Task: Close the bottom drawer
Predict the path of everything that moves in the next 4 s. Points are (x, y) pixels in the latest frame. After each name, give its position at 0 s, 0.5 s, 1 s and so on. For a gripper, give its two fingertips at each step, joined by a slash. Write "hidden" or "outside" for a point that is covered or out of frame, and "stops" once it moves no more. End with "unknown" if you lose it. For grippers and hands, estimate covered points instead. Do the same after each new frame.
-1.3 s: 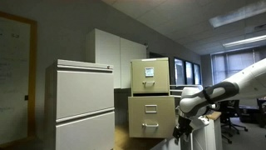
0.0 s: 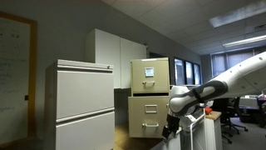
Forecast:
beige file cabinet drawer: (151, 116) (151, 116) (151, 114) (151, 112) stops
gripper: (174, 138)/(166, 143) (166, 129)/(162, 136) (166, 120)/(165, 127) (172, 106)/(168, 113) (173, 104)/(168, 109) (174, 107)/(169, 112) (177, 113)/(172, 119) (164, 113)/(161, 119) (157, 110)/(156, 117)

